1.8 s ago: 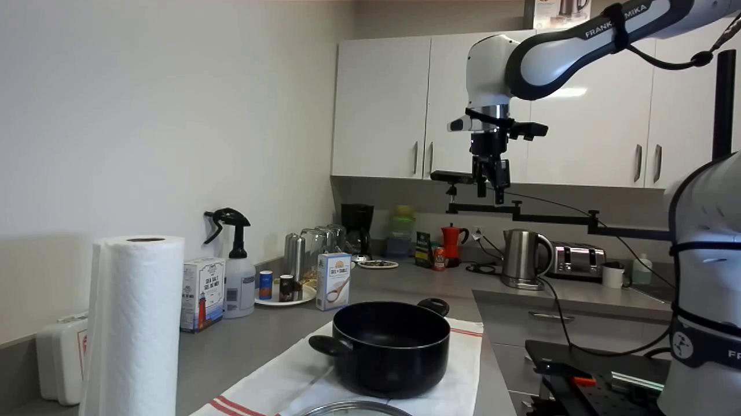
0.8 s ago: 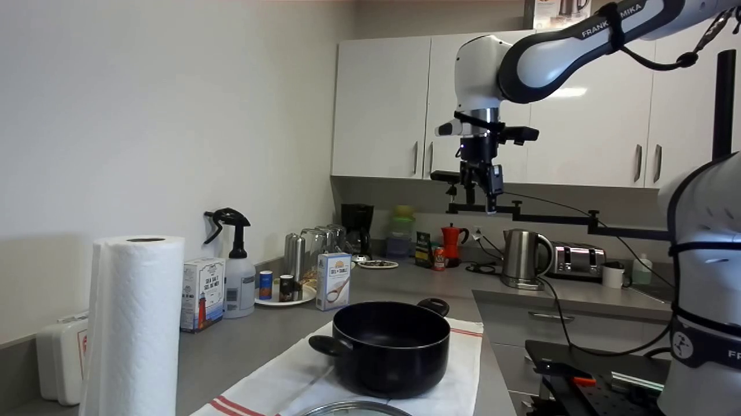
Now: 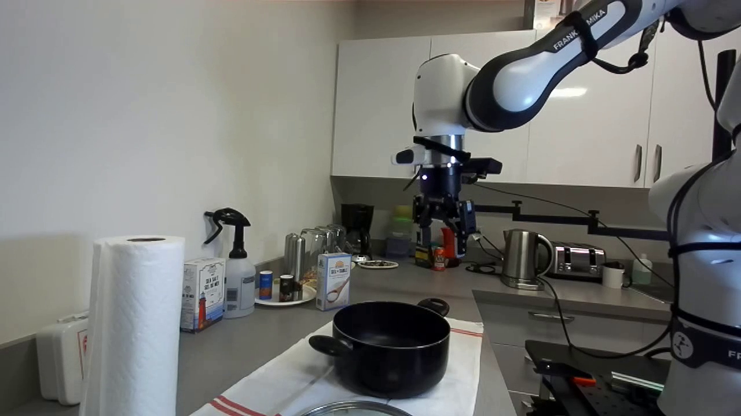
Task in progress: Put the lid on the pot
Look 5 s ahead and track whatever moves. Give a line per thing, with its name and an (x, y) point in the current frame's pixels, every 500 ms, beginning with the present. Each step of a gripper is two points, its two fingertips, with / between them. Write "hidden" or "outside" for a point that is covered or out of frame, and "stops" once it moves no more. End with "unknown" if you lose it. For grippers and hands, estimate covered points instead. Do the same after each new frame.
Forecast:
gripper: (426, 244)/(456, 255) (392, 281)/(431, 294) (357, 318)/(400, 335) (336, 351)/(385, 370) (337, 386)/(394, 402) outside outside outside outside (339, 414)/outside (350, 380)/(386, 385)

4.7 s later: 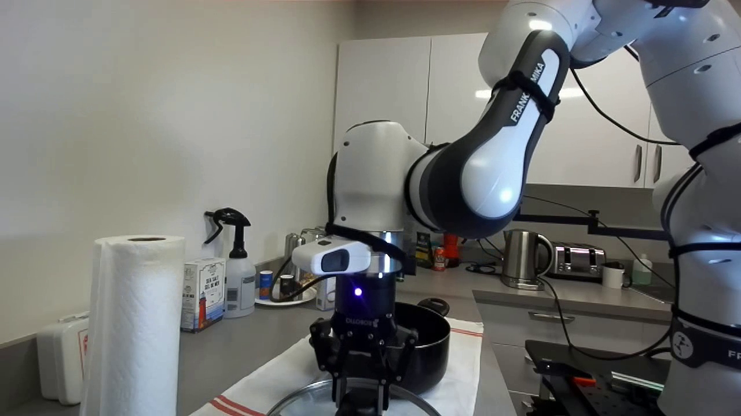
glass lid with black knob: (353, 415) (365, 403) (371, 371) (377, 344) (381, 326) (386, 308) (388, 306) (389, 312) (389, 318) stops
gripper: (341, 404)/(376, 410) (353, 369)/(389, 373) (362, 340)/(396, 344) (362, 303)/(388, 308) (368, 283)/(389, 288) (378, 277)/(395, 282) (386, 283)/(401, 288) (385, 294)/(400, 299) stops

